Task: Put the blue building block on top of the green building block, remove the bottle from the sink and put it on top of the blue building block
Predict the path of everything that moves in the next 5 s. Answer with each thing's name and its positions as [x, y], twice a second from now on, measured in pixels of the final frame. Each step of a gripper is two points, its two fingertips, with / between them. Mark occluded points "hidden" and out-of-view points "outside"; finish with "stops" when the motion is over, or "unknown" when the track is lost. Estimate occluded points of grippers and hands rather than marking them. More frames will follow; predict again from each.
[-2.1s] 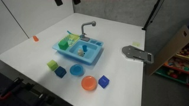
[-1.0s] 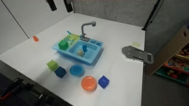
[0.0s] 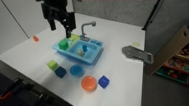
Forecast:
gripper: [68, 38]/[54, 31] [78, 47]/[66, 40] [87, 59]/[76, 52] [94, 71]/[84, 62] [100, 74]/[91, 66] [106, 78]/[97, 69] [107, 87]/[98, 76] [106, 85]/[98, 75] [107, 83]/[98, 74] [108, 86]/[99, 78] [108, 86]/[101, 79]

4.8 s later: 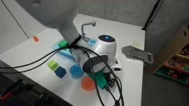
blue building block: hidden [103, 79] [100, 66] [97, 52] [96, 49] [93, 47] [87, 41] [78, 35] [71, 34] [67, 35] [63, 37]
gripper: [108, 87]/[100, 79] [106, 82]/[101, 78] [103, 68]/[99, 65] [100, 54]/[96, 51] [98, 51]/[94, 48] [96, 50]/[92, 47] [90, 43]/[86, 41] [81, 36]/[76, 35] [74, 35]/[69, 34] [68, 38]/[63, 37] [65, 39]/[60, 38]

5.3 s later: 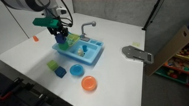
gripper: [64, 40]/[59, 39] [64, 41]/[59, 40] [64, 42]/[59, 41] [68, 39]/[58, 38] [74, 34]/[64, 33] [79, 34]/[69, 32] [84, 36]/[74, 34] [85, 42]/[76, 39] [85, 48]/[76, 45] [85, 53]/[77, 49] [83, 54]/[78, 52]

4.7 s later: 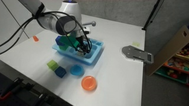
cream toy bottle: [81, 53] [80, 51] [80, 46] [80, 38] [74, 29] [67, 23] [62, 27] [60, 29] [59, 31] [58, 32] [58, 33]
gripper: [85, 54]/[77, 51] [81, 52]/[78, 51] [82, 47]/[80, 46] [81, 38]/[78, 37] [76, 28]/[72, 27] [68, 22]/[64, 21] [62, 25]/[59, 24] [60, 30]/[56, 29] [59, 31]/[55, 30] [59, 31]/[55, 31] [59, 32]/[55, 32]

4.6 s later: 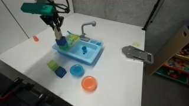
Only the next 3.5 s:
gripper: [59, 31]/[55, 31] [59, 32]/[55, 32] [62, 31]/[51, 30] [64, 27]/[52, 26] [64, 22]/[52, 20] [64, 14]/[51, 12] [61, 1]/outside outside

